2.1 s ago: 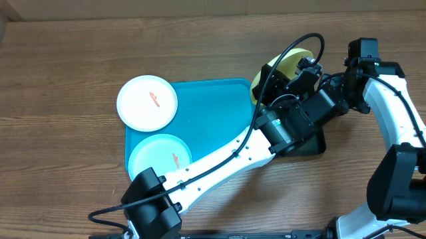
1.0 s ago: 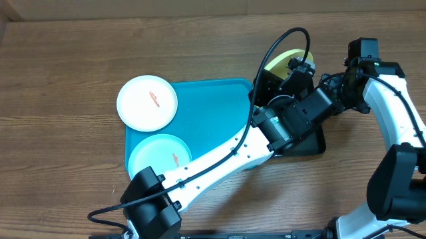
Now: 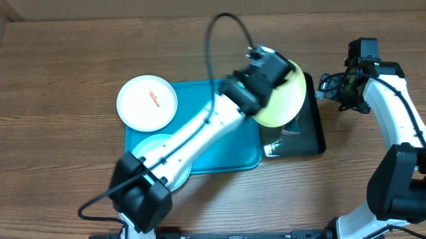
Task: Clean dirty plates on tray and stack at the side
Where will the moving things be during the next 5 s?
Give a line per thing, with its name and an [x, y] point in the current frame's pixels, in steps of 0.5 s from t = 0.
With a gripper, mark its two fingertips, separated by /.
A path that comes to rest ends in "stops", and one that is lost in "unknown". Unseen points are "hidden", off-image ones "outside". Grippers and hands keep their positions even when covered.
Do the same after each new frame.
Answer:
yellow plate: [278, 94] [228, 80] [166, 71] [106, 79] [62, 99] [68, 105] [72, 102] [76, 102] [79, 103] [83, 104] [83, 104]
robot's left gripper: [246, 84]/[247, 84] [198, 82]/[198, 82] [135, 84]/[135, 84] [80, 100]/[80, 99] [41, 121]/[41, 121] [44, 125]/[44, 125] [48, 122]/[48, 122] [54, 126]/[59, 120] [75, 109]/[83, 101] [105, 86]/[116, 81] [108, 89]/[120, 87]

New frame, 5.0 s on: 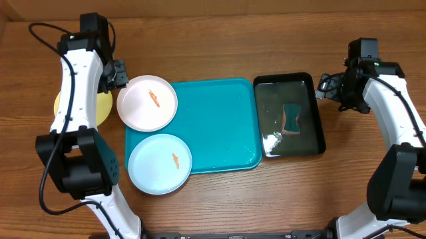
white plate: [147, 103] [147, 103] [147, 103] [151, 104] [166, 97] [188, 104] [209, 110] [222, 114] stops
robot's left gripper: [108, 89]/[120, 87] [112, 97]/[123, 94] [115, 104]/[127, 102] [121, 105]/[124, 105] [141, 106]/[141, 106] [172, 109]/[173, 109] [192, 113]/[192, 113] [191, 114]/[195, 114] [194, 114]/[198, 114] [192, 115]/[195, 115] [197, 114]/[198, 114]

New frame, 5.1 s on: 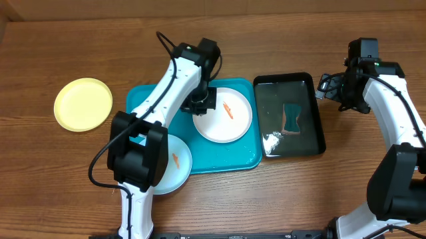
robot's left gripper: [199, 116]/[200, 116] [200, 111]/[201, 111] [180, 115]/[196, 113] [180, 110]/[189, 109] [189, 115]/[198, 114] stops
robot's right gripper: [321, 98]/[354, 106] [321, 98]/[354, 106] [321, 98]/[354, 106] [321, 98]/[354, 106] [321, 98]/[354, 106] [305, 97]/[334, 107] [284, 110]/[308, 112] [285, 120]/[303, 120] [284, 124]/[298, 124] stops

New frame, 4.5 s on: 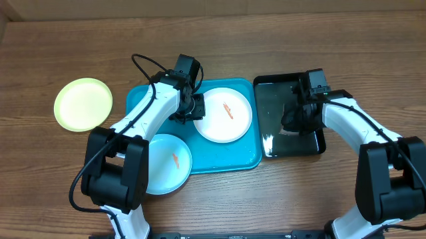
green sponge: [290, 119] [290, 119] [290, 120] [295, 115] [296, 116] [293, 118] [289, 121] [288, 117] [287, 107] [273, 102] [248, 98]
robot's right gripper: [287, 125]/[296, 125] [284, 125]/[298, 125] [290, 126]/[292, 126] [296, 121]/[298, 121] [298, 121]/[299, 121] [294, 123]/[295, 123] [289, 125]/[290, 125] [290, 126]/[290, 126] [288, 110]/[288, 110] [272, 106]/[273, 106] [248, 100]/[248, 100]

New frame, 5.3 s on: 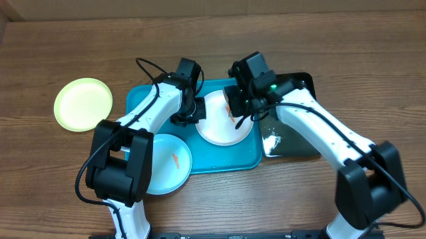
green sponge: [232, 102] [235, 102] [237, 104] [237, 110] [233, 114] [230, 113] [227, 108] [235, 105] [238, 108] [236, 111] [230, 113]
robot's right gripper: [237, 107]/[237, 106] [241, 106]/[241, 106] [241, 108]/[241, 108] [241, 116]/[241, 116] [234, 121]/[234, 121] [227, 123]/[227, 123] [223, 112]/[223, 112] [237, 111]/[237, 111] [238, 115]/[239, 115] [236, 118]/[236, 118] [227, 121]/[227, 121]

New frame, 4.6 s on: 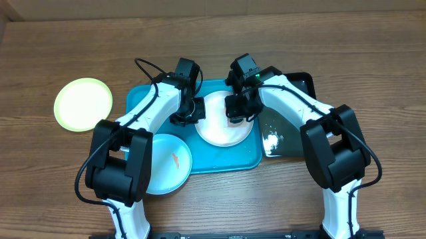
green sponge: [235, 112] [229, 114] [223, 116] [234, 107] [234, 107] [243, 107] [253, 106] [265, 106] [288, 105] [289, 116] [290, 114]
robot's right gripper: [234, 118]/[234, 118] [224, 122]/[224, 122] [223, 121]/[224, 121] [236, 115]/[237, 115] [236, 113]/[236, 113] [221, 125]/[221, 125] [236, 117]/[237, 117] [273, 108]/[273, 108] [289, 109]/[290, 109] [283, 118]/[299, 117] [289, 96]/[319, 96]

